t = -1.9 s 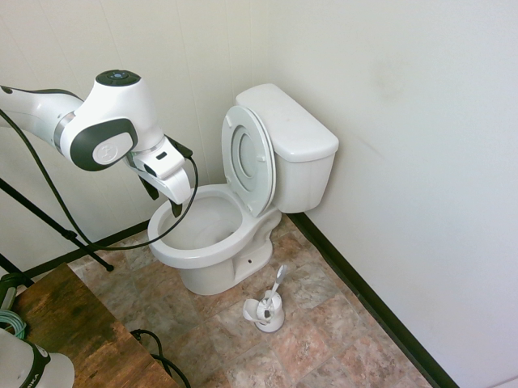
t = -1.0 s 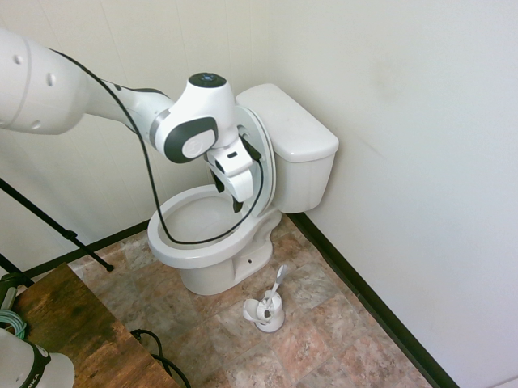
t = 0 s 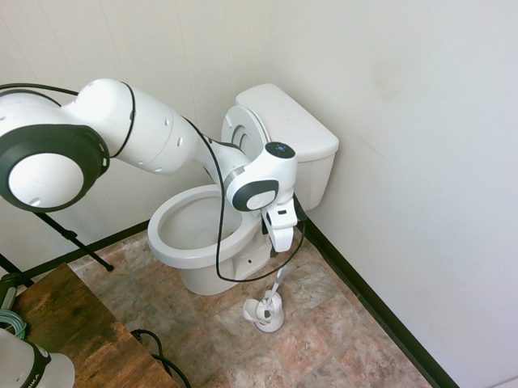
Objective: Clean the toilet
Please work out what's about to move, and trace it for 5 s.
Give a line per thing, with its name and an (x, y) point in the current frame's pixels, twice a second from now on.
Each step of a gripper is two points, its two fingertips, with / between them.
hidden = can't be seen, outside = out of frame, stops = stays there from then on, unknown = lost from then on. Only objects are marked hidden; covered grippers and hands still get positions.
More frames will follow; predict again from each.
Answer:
robot gripper: (272, 256)/(265, 234) (277, 264)/(272, 242) (282, 273)/(279, 251) (285, 279)/(283, 258) (285, 282)/(282, 261) (284, 284)/(280, 264) (282, 283)/(279, 268) (281, 279)/(279, 272) (282, 279)/(282, 275) (281, 280)/(280, 276) (274, 288)/(273, 284)

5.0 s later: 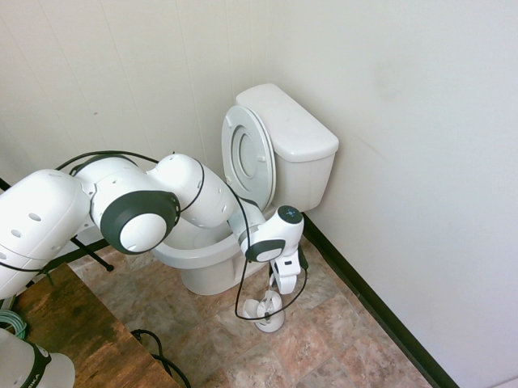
white toilet brush: (268, 297) (263, 299) (253, 296) (240, 288) (222, 262) (199, 239) (175, 215) (175, 200) (185, 205) (186, 212) (188, 210)
robot gripper: (274, 288)/(273, 284) (264, 293)/(263, 289) (255, 289)/(254, 285) (242, 277)/(241, 273) (218, 242)/(216, 238) (193, 208)/(189, 205) (167, 176)/(163, 173) (167, 159)/(163, 158) (178, 166)/(174, 164) (180, 174)/(176, 172) (181, 173)/(177, 171)

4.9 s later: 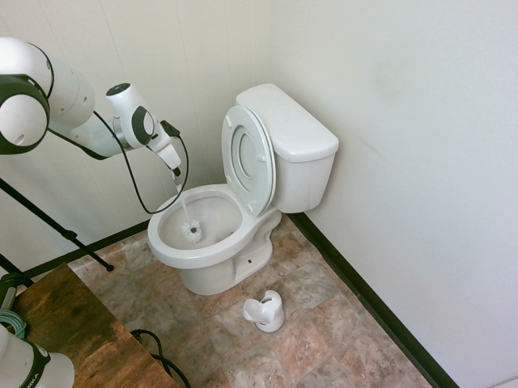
white toilet brush: (186, 212) (193, 205) (199, 199) (205, 193) (216, 198) (227, 203) (228, 210) (226, 217) (215, 219) (200, 217) (192, 207)
robot gripper: (179, 175)/(175, 173) (185, 168)/(181, 166) (192, 161)/(188, 158) (199, 154)/(195, 152) (212, 160)/(208, 157) (224, 165)/(220, 163) (229, 175)/(225, 173) (228, 185)/(224, 182) (208, 190)/(204, 188) (187, 186)/(183, 183) (182, 172)/(178, 169)

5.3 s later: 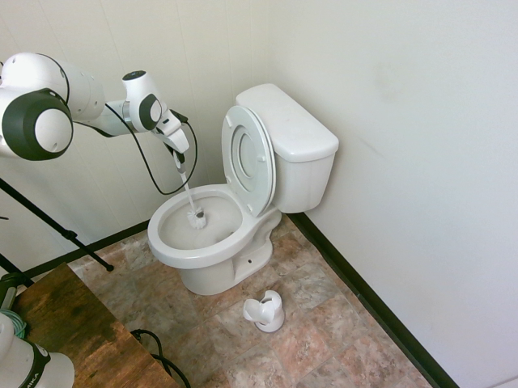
white toilet brush: (191, 199) (197, 193) (211, 195) (229, 217) (243, 241) (259, 258) (255, 270) (256, 274) (259, 280) (262, 285) (264, 289)
robot gripper: (183, 162)/(179, 160) (193, 155)/(189, 153) (209, 159)/(204, 156) (229, 184)/(225, 181) (244, 209)/(240, 207) (259, 226)/(255, 224) (257, 239)/(253, 236) (256, 246)/(252, 244) (260, 251)/(256, 248) (264, 255)/(259, 253) (266, 259)/(262, 256)

